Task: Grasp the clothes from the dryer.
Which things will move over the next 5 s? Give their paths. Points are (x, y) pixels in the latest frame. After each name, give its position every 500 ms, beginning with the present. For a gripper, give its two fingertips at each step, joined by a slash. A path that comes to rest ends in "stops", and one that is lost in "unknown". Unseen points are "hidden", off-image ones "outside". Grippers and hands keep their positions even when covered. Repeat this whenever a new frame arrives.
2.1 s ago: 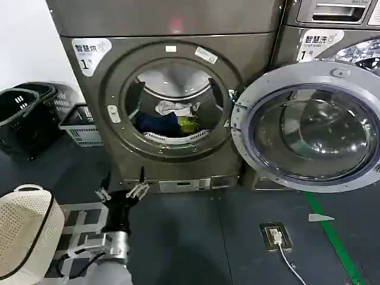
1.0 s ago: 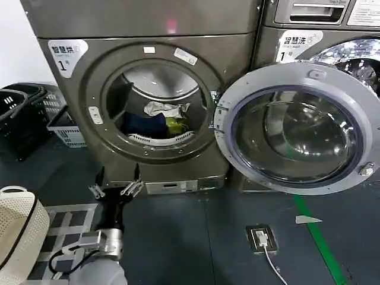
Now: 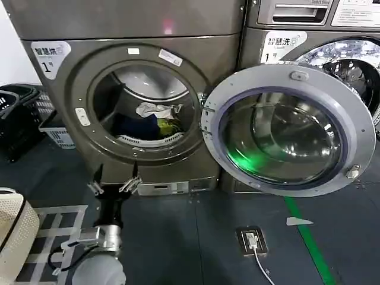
navy blue garment: (137, 127) (136, 133) (133, 143) (130, 154) (126, 166) (122, 179) (120, 184) stops
yellow-green garment: (167, 127) (168, 133) (167, 142) (167, 151) (165, 163) (163, 174) (161, 179) stops
white garment: (158, 111) (159, 116) (158, 123) (158, 130) (157, 140) (156, 151) (155, 156) stops
black two-finger gripper: (102, 164)/(135, 161) (105, 164)/(139, 161) (106, 165)/(140, 164) (106, 166)/(140, 165) (106, 166)/(140, 164) (106, 166)/(140, 164) (110, 163)/(142, 161) (120, 149)/(149, 147) (135, 130)/(161, 130) (145, 125)/(169, 128) (152, 129)/(173, 135)

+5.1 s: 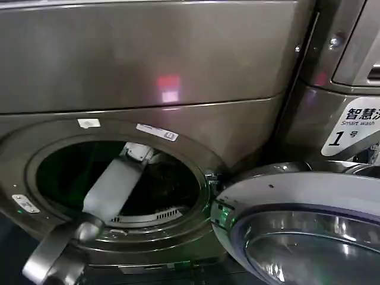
navy blue garment: (119, 185) (119, 185) (119, 185) (122, 186) (128, 184) (133, 183) (137, 180) (138, 176) (140, 172) (137, 172) (135, 172)
yellow-green garment: (161, 180) (161, 181) (161, 184) (162, 185) (166, 183) (170, 181) (169, 175) (162, 166) (154, 156) (155, 159) (156, 162)
black two-finger gripper: (154, 129)/(174, 137) (157, 159)/(176, 157) (153, 177)/(173, 170) (154, 184)/(171, 176) (157, 176)/(168, 171) (159, 169)/(166, 166) (158, 159)/(162, 158) (151, 146)/(155, 146) (144, 134)/(148, 134) (143, 135)/(147, 135) (141, 135)/(145, 135)

